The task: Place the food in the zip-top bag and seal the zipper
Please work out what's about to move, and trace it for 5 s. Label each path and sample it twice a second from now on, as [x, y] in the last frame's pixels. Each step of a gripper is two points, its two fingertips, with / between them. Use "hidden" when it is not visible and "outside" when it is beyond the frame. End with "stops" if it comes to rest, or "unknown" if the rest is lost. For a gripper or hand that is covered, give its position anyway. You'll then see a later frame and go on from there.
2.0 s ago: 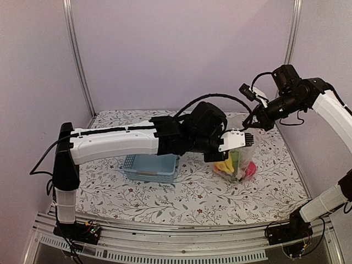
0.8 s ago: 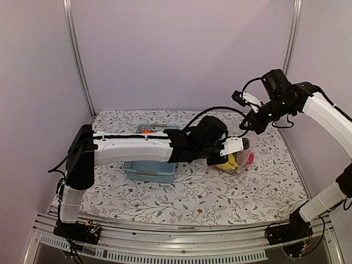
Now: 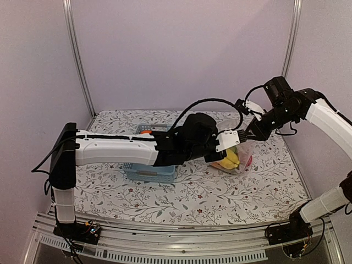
clear zip-top bag: [232, 148] [234, 140] [233, 135] [235, 123] [237, 126] [238, 137] [238, 139] stops
orange fruit: [146, 136] hidden [147, 137] [147, 137] [147, 138] [147, 139] [147, 139] [147, 139] [147, 139] [147, 140] [154, 130]
yellow banana bunch: [228, 158] [229, 151] [229, 147] [232, 134] [234, 134] [234, 143] [233, 145] stops
robot's left gripper: [228, 141]/[228, 141] [225, 131]/[230, 143] [177, 119]/[191, 134] [141, 131]/[158, 137] [138, 135]/[156, 140] [140, 129]/[157, 132] [139, 131]/[154, 135] [141, 132]/[155, 137] [141, 133]/[155, 139] [143, 135]/[155, 141] [144, 122]/[157, 126]
robot's right gripper: [243, 137]/[245, 134] [252, 123]/[252, 123] [254, 117]/[254, 117] [249, 95]/[249, 95] [250, 119]/[250, 119] [253, 129]/[253, 129] stops

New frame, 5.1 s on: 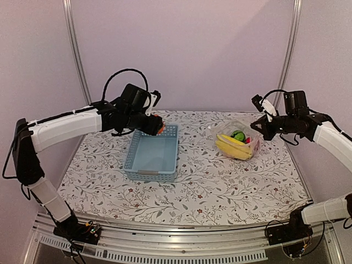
clear zip-top bag: [237, 139] [234, 143] [231, 147] [227, 156] [227, 155] [225, 155] [225, 156] [226, 157] [227, 157] [226, 152] [219, 147]
orange fruit: [156, 126] [194, 129] [220, 131] [228, 132] [229, 148] [229, 154] [230, 155] [230, 156] [230, 156] [227, 154] [217, 154]
yellow banana bunch: [233, 147] [229, 153] [226, 159] [223, 168] [223, 169] [222, 169] [222, 170] [222, 171] [222, 170] [221, 167] [219, 163]
robot's left gripper: [149, 121]/[162, 126] [192, 123]/[205, 136] [216, 122]/[228, 140] [224, 121]/[236, 140] [219, 111]/[238, 136] [169, 140]/[183, 162] [179, 153]/[187, 168] [199, 149]/[203, 158] [202, 151]/[203, 153] [205, 142]/[205, 142] [209, 128]/[209, 128]
robot's right gripper: [251, 126]/[251, 126] [248, 125]/[248, 125] [243, 128]/[243, 128] [243, 131]/[243, 131] [242, 132]/[242, 132] [242, 135]/[243, 135] [244, 139]/[244, 139] [244, 140]/[244, 139] [244, 140]/[244, 140] [244, 123]/[245, 118] [242, 131]/[242, 123]

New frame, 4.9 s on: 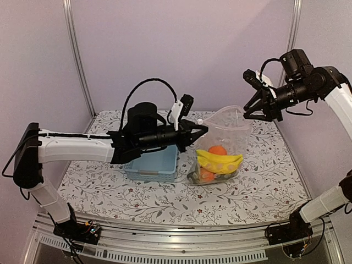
clear zip-top bag: [220, 146] [218, 151] [217, 154] [211, 153] [209, 152] [208, 151] [209, 153] [204, 154] stops
orange fruit: [217, 153] [217, 155] [216, 156] [209, 155] [207, 155] [207, 155] [207, 156] [200, 157] stops
yellow banana bunch: [219, 162] [218, 164] [218, 165] [213, 162] [210, 162] [210, 162] [208, 163] [202, 166] stops
robot's left gripper: [207, 130]/[207, 130] [208, 133]/[208, 133] [208, 135]/[208, 135] [201, 133]/[204, 136] [195, 123]/[198, 125] [198, 125]/[199, 126] [197, 126]/[197, 126] [192, 128]/[192, 128] [190, 129]/[190, 129] stops
robot's right gripper: [244, 117]/[244, 110] [234, 133]/[233, 124] [217, 138]/[216, 133] [213, 128]/[213, 128] [211, 129]/[211, 128] [210, 128]/[210, 128] [210, 121]/[210, 119] [204, 115]/[203, 106] [193, 129]/[191, 118] [191, 128]/[190, 120] [189, 127]/[188, 124]

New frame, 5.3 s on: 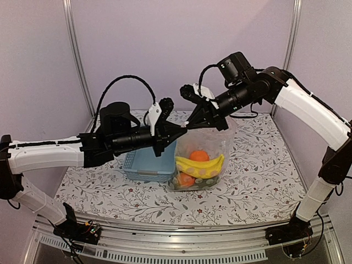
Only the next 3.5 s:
clear zip-top bag: [201, 155] [189, 156] [180, 158] [178, 159] [180, 158] [192, 143] [209, 122] [210, 144]
orange fruit: [199, 158] [189, 158] [181, 160] [177, 162] [179, 163] [190, 146] [210, 117] [214, 133]
yellow banana bunch: [200, 167] [188, 168] [180, 169] [175, 171] [177, 170] [187, 153] [204, 130] [207, 152]
robot's left gripper: [186, 130]/[186, 130] [170, 129]/[170, 129] [157, 133]/[157, 133] [151, 135]/[151, 135] [151, 135]/[151, 135] [173, 115]/[173, 115] [181, 99]/[184, 102] [149, 104]/[159, 112]
robot's right gripper: [188, 126]/[188, 125] [192, 125]/[192, 123] [199, 127]/[199, 125] [209, 130]/[209, 129] [220, 131]/[220, 130] [235, 117]/[235, 116] [246, 116]/[247, 114] [250, 129]/[253, 119]

